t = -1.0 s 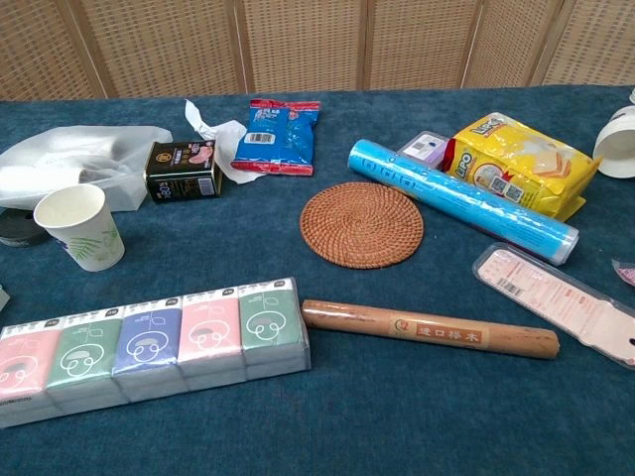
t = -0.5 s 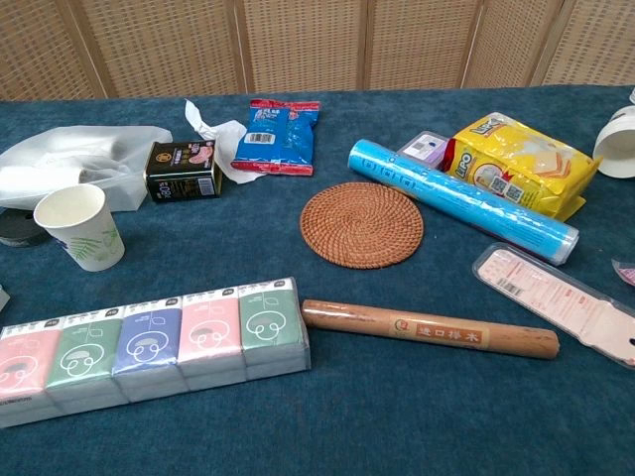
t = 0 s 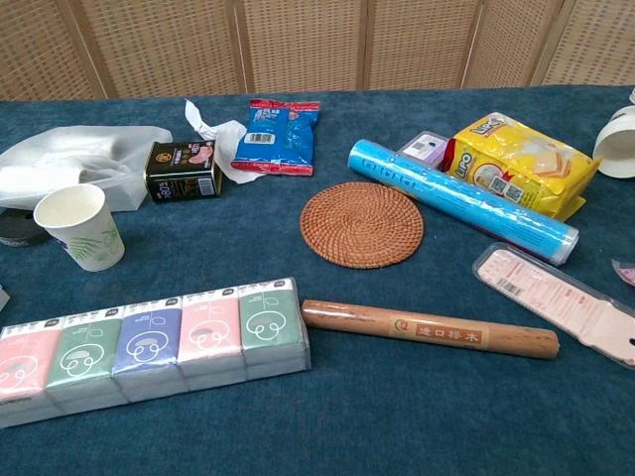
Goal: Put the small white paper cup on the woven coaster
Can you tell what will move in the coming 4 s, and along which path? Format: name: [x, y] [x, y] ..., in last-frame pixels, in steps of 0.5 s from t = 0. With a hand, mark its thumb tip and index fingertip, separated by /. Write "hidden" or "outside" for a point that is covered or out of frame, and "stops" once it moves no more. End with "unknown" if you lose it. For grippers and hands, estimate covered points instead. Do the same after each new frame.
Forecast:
small white paper cup with leaf print: [80, 227] [80, 227] [80, 227] [77, 232] [130, 182] [268, 167] [324, 181] [352, 187] [352, 189]
five-fingered robot hand: outside [0, 240]/[27, 164] [63, 245]/[105, 170] [74, 242]/[105, 204] [128, 189]/[155, 157] [268, 174]/[290, 136] [327, 189]/[347, 150] [357, 201]/[386, 145] [319, 157]/[354, 84]

